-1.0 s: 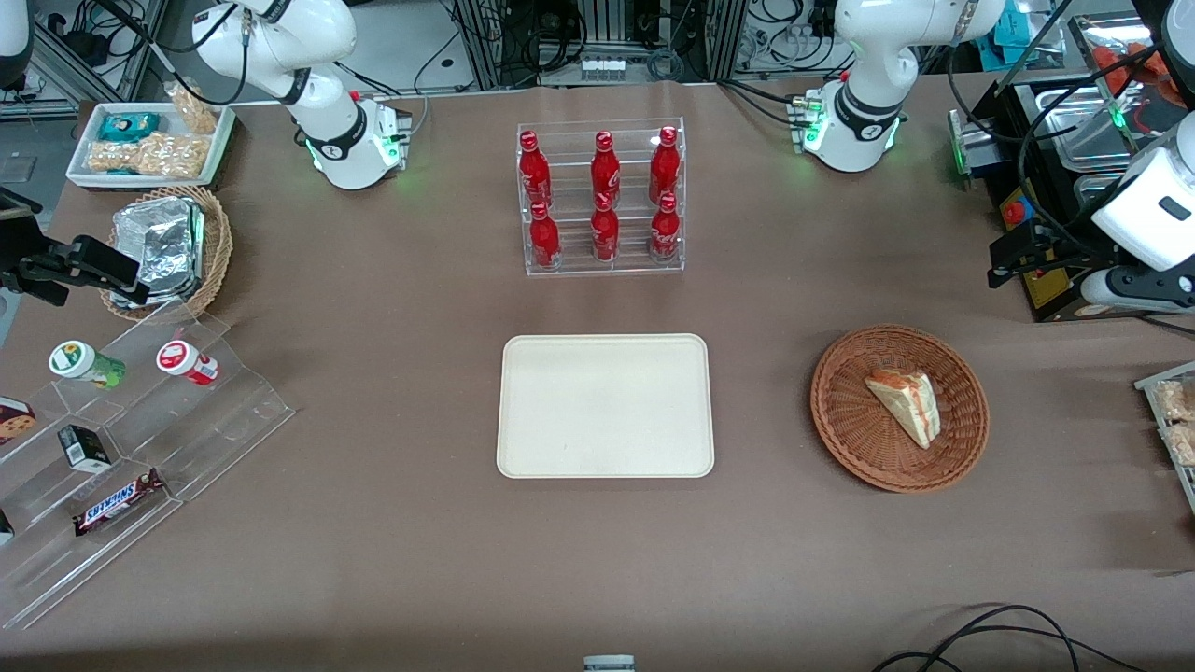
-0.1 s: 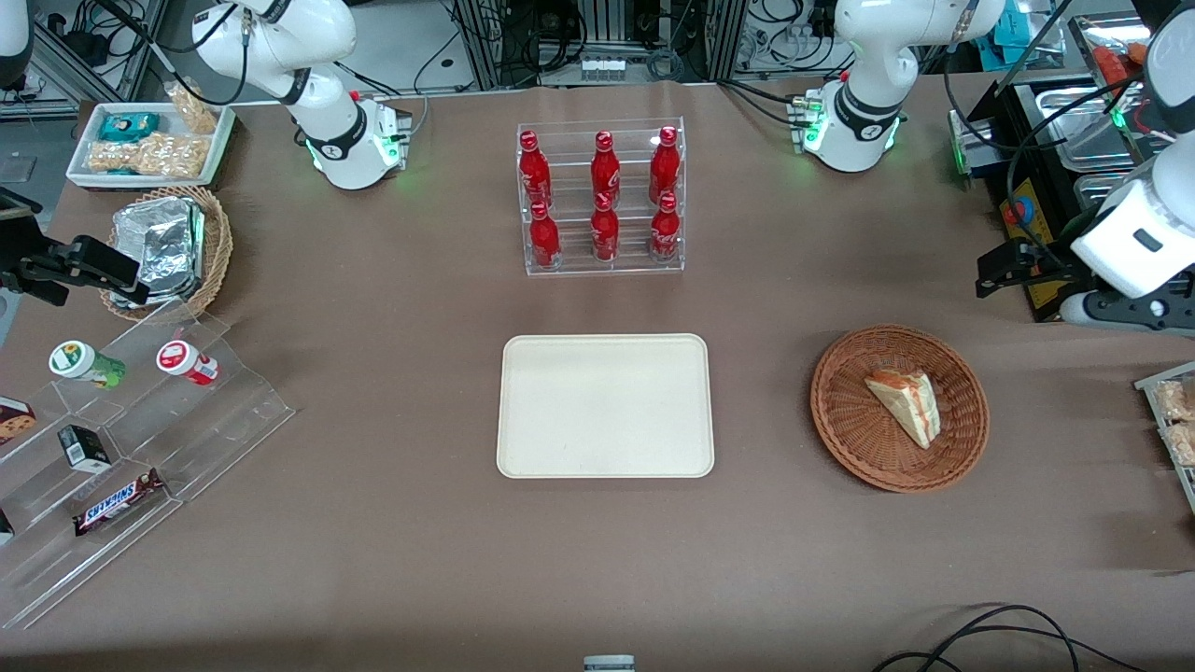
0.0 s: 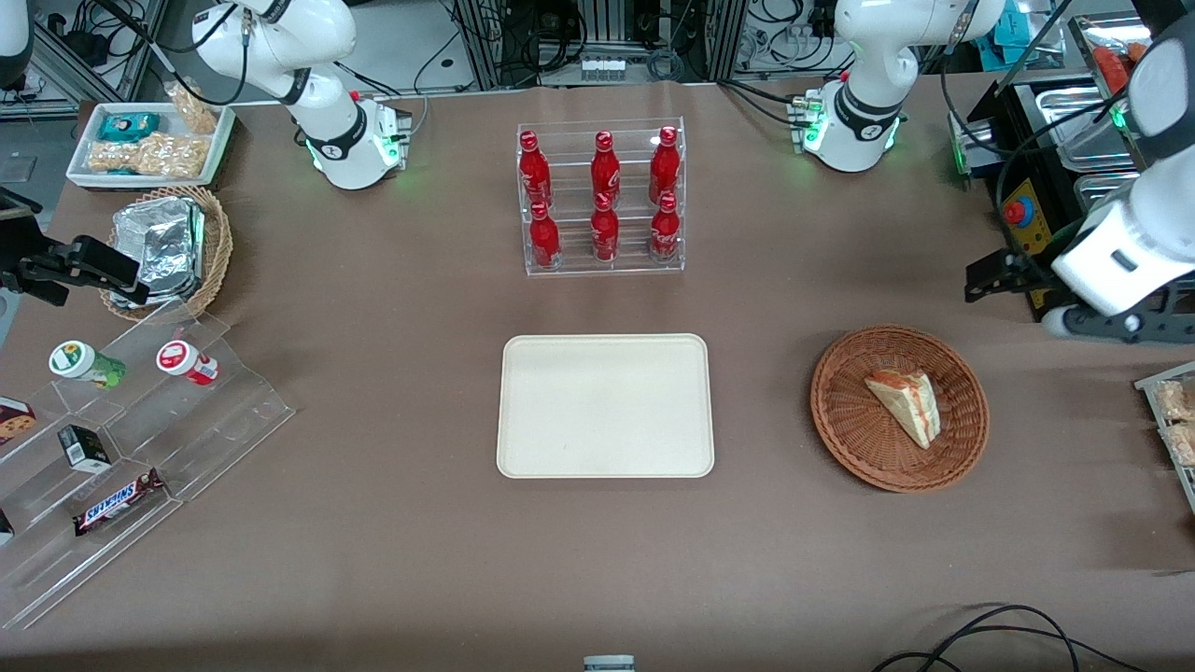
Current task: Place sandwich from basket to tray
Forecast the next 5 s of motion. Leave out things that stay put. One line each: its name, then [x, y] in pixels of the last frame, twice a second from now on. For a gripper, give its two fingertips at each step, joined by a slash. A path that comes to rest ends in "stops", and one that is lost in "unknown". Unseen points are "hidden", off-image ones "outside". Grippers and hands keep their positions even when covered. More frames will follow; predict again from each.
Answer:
triangular sandwich: [906, 405] [906, 405] [906, 405] [906, 395] [902, 387] [818, 402] [710, 409] [634, 413] [612, 416] stops
gripper: [970, 296]/[1043, 301] [924, 366]/[984, 368] [915, 391]/[958, 365] [902, 408]/[928, 375] [910, 381]/[920, 370] [843, 384]/[851, 380] [693, 388]/[701, 387] [624, 392]/[632, 391] [607, 394]/[615, 393] [589, 400]/[620, 396] [633, 369]/[693, 354]

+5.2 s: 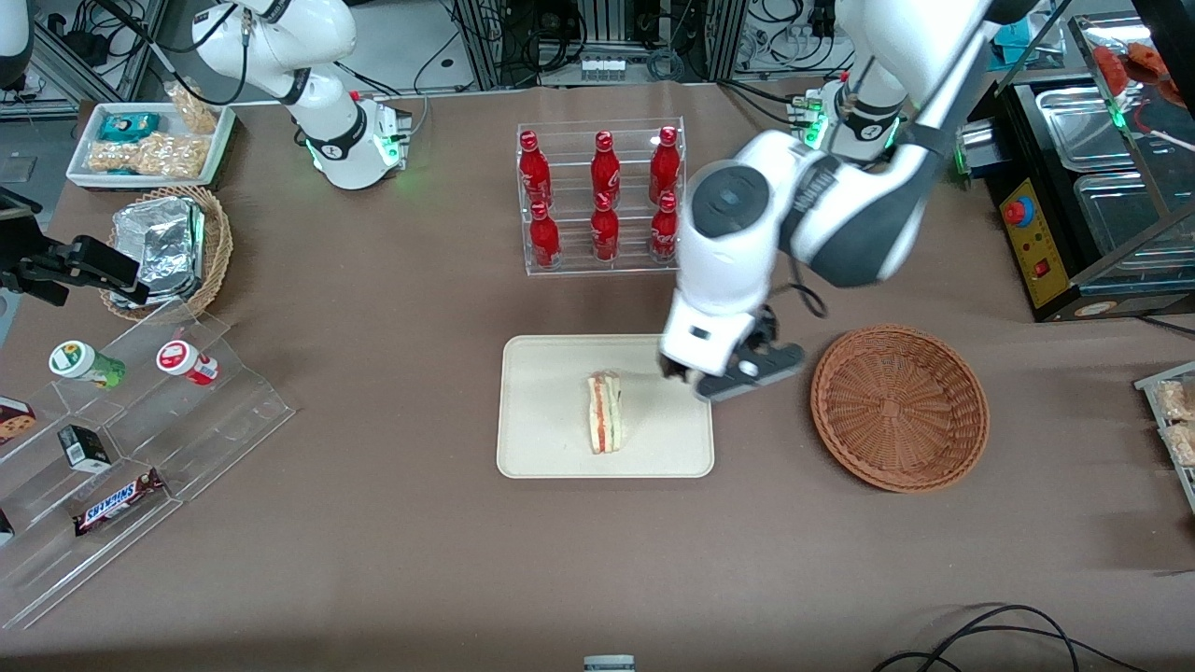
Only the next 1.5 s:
gripper: [689, 379]/[748, 357] [778, 393]/[836, 366] [864, 344]/[928, 328] [960, 293]/[1035, 295]

